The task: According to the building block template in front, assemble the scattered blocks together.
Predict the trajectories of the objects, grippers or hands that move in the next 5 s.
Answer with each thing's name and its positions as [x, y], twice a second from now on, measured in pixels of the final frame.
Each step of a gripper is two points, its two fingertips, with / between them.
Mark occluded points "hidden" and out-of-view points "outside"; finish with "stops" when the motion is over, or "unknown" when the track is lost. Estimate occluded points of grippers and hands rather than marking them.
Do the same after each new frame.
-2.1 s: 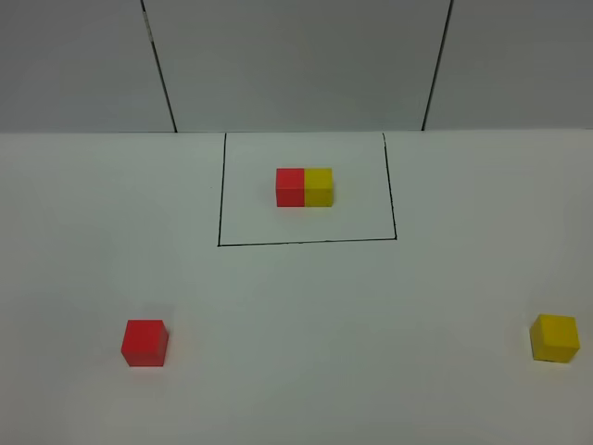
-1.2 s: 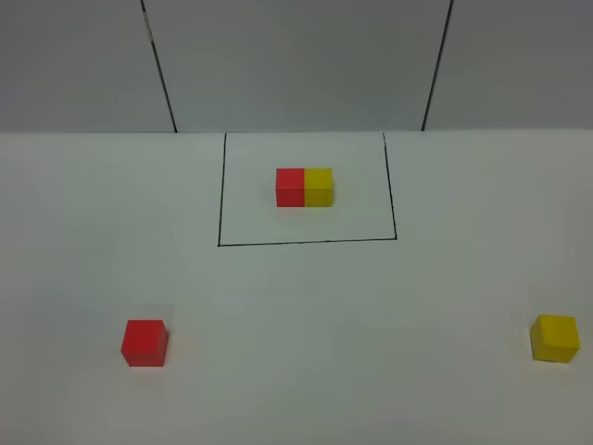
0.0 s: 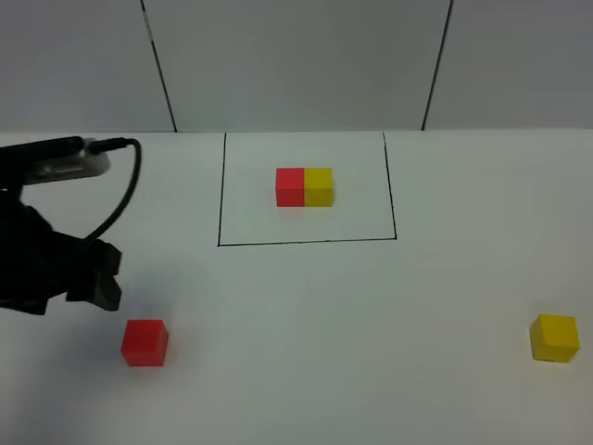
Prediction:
red cube: [145, 343] [145, 343] [145, 343] [145, 340] [147, 326] [196, 289] [264, 262] [289, 270] [294, 273] [295, 272] [298, 270]
left gripper: [39, 311]/[113, 306] [64, 322]/[137, 319] [90, 334]/[161, 332] [112, 339]/[178, 341] [122, 321]/[171, 328] [181, 283]/[212, 299] [257, 257]/[264, 287] [283, 263]/[276, 303] [288, 266]/[281, 307] [288, 265]/[285, 306] [278, 251]/[282, 286]

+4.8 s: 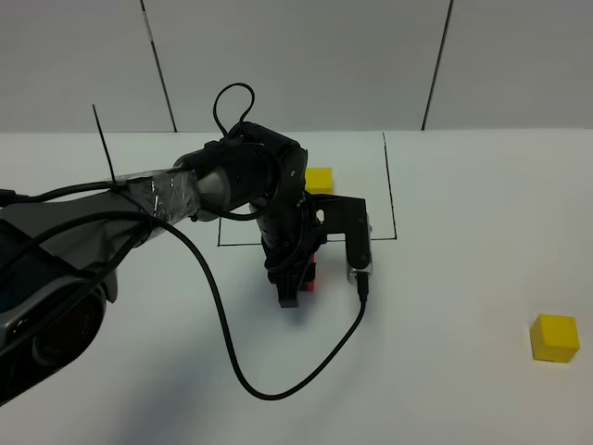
left gripper: [290, 262]/[289, 304] [266, 238]/[274, 267] [241, 214]/[258, 230] [125, 186]/[148, 192] [19, 201]/[39, 202] outside outside outside outside outside outside

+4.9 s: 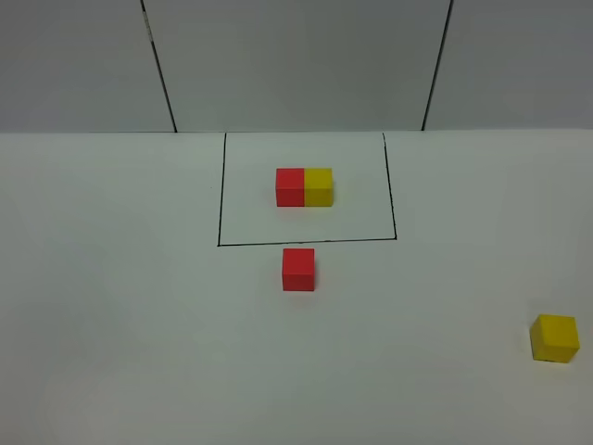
yellow cube: [554, 338] [554, 338] [554, 338] [554, 338] [554, 338] [554, 338] [550, 338] [546, 339] [525, 320] [441, 243] [365, 248]
right gripper: outside outside outside [549, 380]/[591, 403] [498, 311]/[576, 316] [506, 336]/[583, 338] [509, 345]/[577, 346] [514, 351]/[570, 351] [508, 331]/[548, 326] [439, 268]/[452, 241] [368, 274]/[371, 240]

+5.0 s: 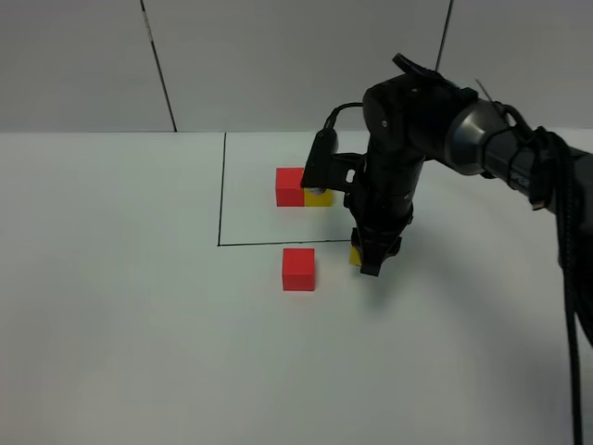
yellow cube: [366, 247] [350, 263] [341, 268] [336, 268] stops
right gripper: [369, 273]/[372, 239] [353, 286]/[356, 252] [346, 292]/[346, 258] [341, 294]/[341, 259] [338, 295]/[339, 259] [338, 295]/[338, 260] [339, 297]/[340, 253] [341, 285]/[345, 237] [365, 216]/[385, 184] [460, 162]/[515, 129] outside

